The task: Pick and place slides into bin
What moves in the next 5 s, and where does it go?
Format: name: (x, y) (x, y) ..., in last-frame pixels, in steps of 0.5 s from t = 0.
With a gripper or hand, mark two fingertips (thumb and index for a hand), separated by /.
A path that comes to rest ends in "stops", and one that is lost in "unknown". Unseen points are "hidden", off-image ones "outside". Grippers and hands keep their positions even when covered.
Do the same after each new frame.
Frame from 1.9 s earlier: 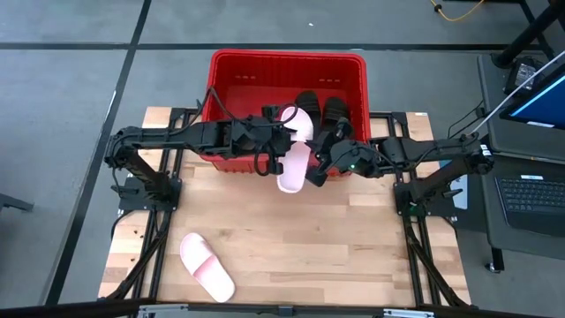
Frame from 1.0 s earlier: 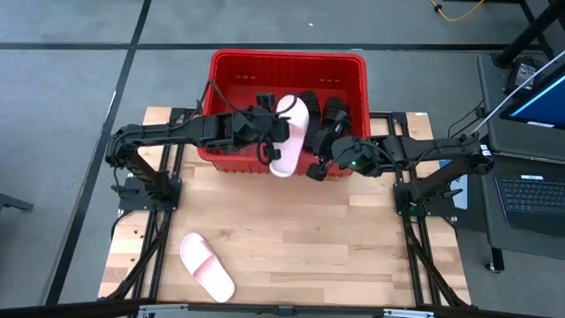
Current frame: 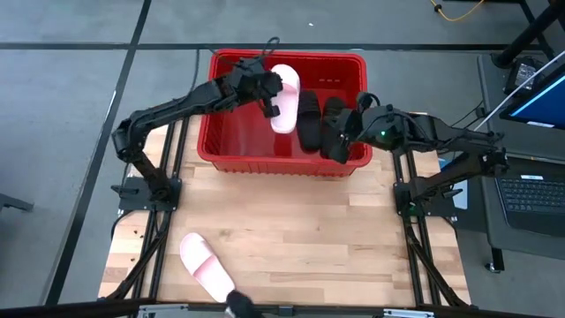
pink slide sandal: (284, 99) (284, 102) (281, 106) (279, 111) stops
human hand: outside (231, 301)/(237, 292) (230, 296)/(237, 285) (233, 291)/(242, 280) (237, 284)/(245, 273) (235, 280)/(244, 269) (235, 280)/(244, 269) (235, 280)/(244, 269) (236, 281)/(244, 270) stops
robot's left gripper: (283, 81)/(283, 81) (284, 85)/(284, 86) (279, 90)/(279, 90) (278, 97)/(278, 97) (282, 101)/(282, 101) (281, 96)/(281, 96) (280, 96)/(280, 96) (278, 100)/(278, 100) (279, 99)/(279, 99) (283, 101)/(283, 101) (283, 100)/(284, 103)
robot's right gripper: (324, 119)/(324, 119) (319, 130)/(319, 130) (322, 130)/(322, 130) (324, 122)/(324, 122) stops

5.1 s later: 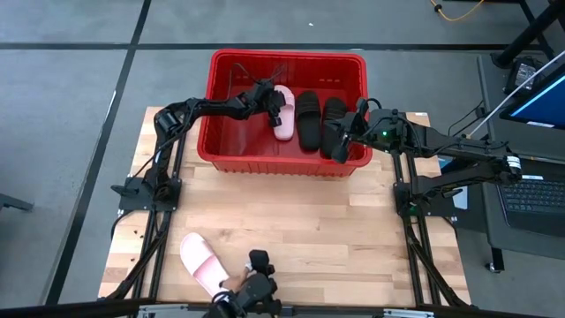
human hand: (240, 283)/(248, 270) (240, 285)/(248, 273) (239, 287)/(247, 276) (232, 296)/(239, 285) (227, 301)/(233, 292) outside outside outside outside outside outside
robot's left gripper: (284, 100)/(284, 104) (282, 100)/(284, 106) (281, 103)/(283, 109) (283, 101)/(285, 107) (275, 93)/(276, 99) (247, 117)/(247, 117) (230, 145)/(230, 145) (219, 192)/(219, 192) (226, 208)/(226, 208) (228, 244)/(228, 244) (216, 262)/(216, 262)
robot's right gripper: (324, 122)/(324, 122) (324, 122)/(324, 122) (324, 122)/(324, 122) (324, 122)/(324, 122) (324, 122)/(324, 122) (322, 123)/(323, 123) (318, 125)/(318, 125) (318, 125)/(318, 124) (314, 126)/(314, 126) stops

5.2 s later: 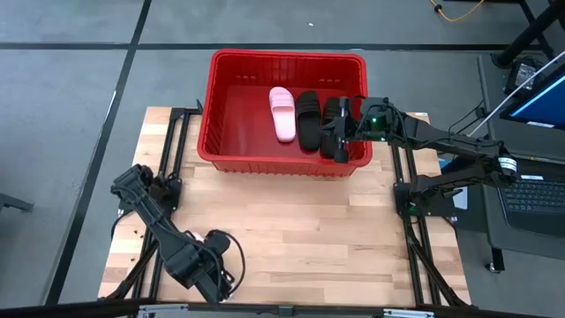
pink slide sandal: hidden (207, 267) (207, 267) (207, 267) (208, 266) (208, 266) (209, 265) (209, 262) (211, 261) (223, 255) (250, 232)
robot's left gripper: (209, 264)/(210, 264) (202, 265)/(206, 268) (195, 258)/(203, 266) (198, 265)/(205, 272) (198, 263)/(204, 269) (198, 262)/(203, 267) (196, 260)/(201, 265) (193, 258)/(196, 260) (194, 256)/(194, 256) (208, 252)/(208, 252) (243, 228)/(243, 228)

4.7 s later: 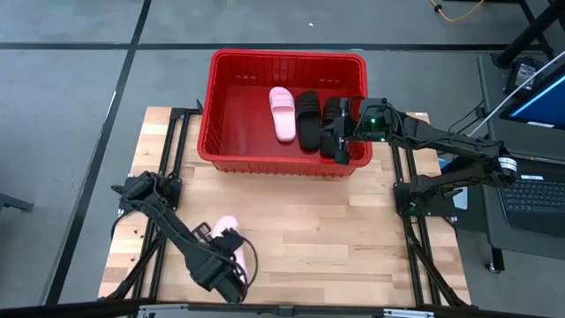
pink slide sandal: (230, 253) (263, 219) (269, 197) (277, 170) (276, 170) (271, 144) (257, 111) (247, 84) (251, 92) (254, 102) (256, 106)
human hand: outside outside outside outside outside outside outside outside (204, 314)/(206, 306) (204, 307)/(209, 297) (205, 298)/(212, 286)
robot's left gripper: (221, 246)/(221, 246) (254, 212)/(254, 212) (271, 179)/(271, 179) (278, 144)/(278, 144) (276, 152)/(276, 152) (270, 128)/(270, 128) (258, 96)/(258, 97) (237, 70)/(237, 70) (245, 79)/(245, 79) (251, 90)/(251, 90) (251, 94)/(251, 94)
robot's right gripper: (315, 132)/(315, 131) (319, 127)/(319, 127) (325, 129)/(325, 129) (326, 128)/(326, 128) (327, 128)/(327, 127) (327, 128)/(327, 127) (326, 127)/(326, 127) (324, 126)/(324, 126) (317, 127)/(317, 126) (320, 120)/(320, 119) (322, 115)/(322, 115)

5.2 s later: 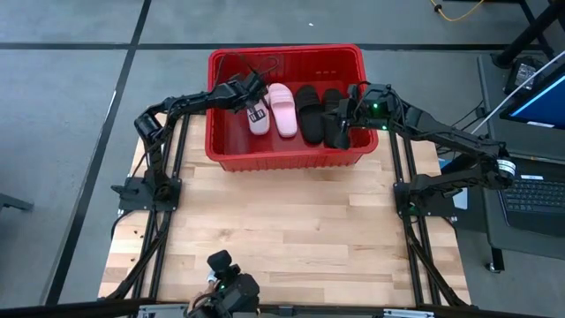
robot's left gripper: (253, 95)/(253, 95) (252, 100)/(252, 100) (255, 101)/(257, 103) (248, 98)/(251, 105) (250, 86)/(253, 91) (234, 107)/(234, 107) (204, 112)/(204, 112) (204, 127)/(204, 127) (211, 138)/(211, 138) (218, 147)/(218, 147) (218, 148)/(218, 148)
robot's right gripper: (321, 115)/(321, 114) (318, 114)/(318, 114) (314, 117)/(314, 116) (314, 116)/(314, 116) (313, 115)/(313, 114) (310, 117)/(311, 117) stops

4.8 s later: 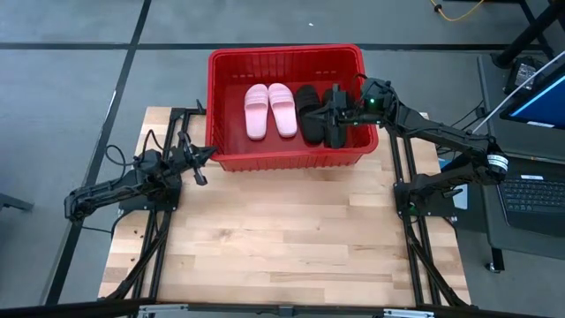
robot's right gripper: (305, 116)/(305, 116) (334, 132)/(334, 132) (346, 189)/(346, 188) (350, 187)/(350, 187) (354, 195)/(354, 195) (353, 199)/(352, 198) (352, 199)/(352, 199) (355, 197)/(355, 197) (358, 193)/(358, 193) stops

